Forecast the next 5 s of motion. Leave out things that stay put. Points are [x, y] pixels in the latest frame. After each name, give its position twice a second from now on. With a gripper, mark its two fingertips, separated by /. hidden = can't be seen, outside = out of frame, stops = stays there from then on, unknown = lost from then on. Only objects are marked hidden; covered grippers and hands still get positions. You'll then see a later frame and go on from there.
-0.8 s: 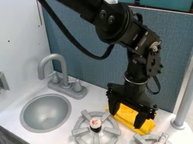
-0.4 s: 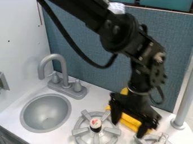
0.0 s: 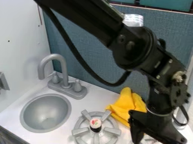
blue detergent bottle: hidden hidden hidden hidden hidden [88, 141] [77, 136] [64, 131] [50, 125] stops
black robot gripper: [136, 143]/[164, 143] outside outside outside outside [81, 134]/[96, 139] [69, 129]/[83, 133] [55, 123]/[66, 126] [40, 117]/[50, 118] [38, 115]/[54, 117] [36, 114]/[57, 115]

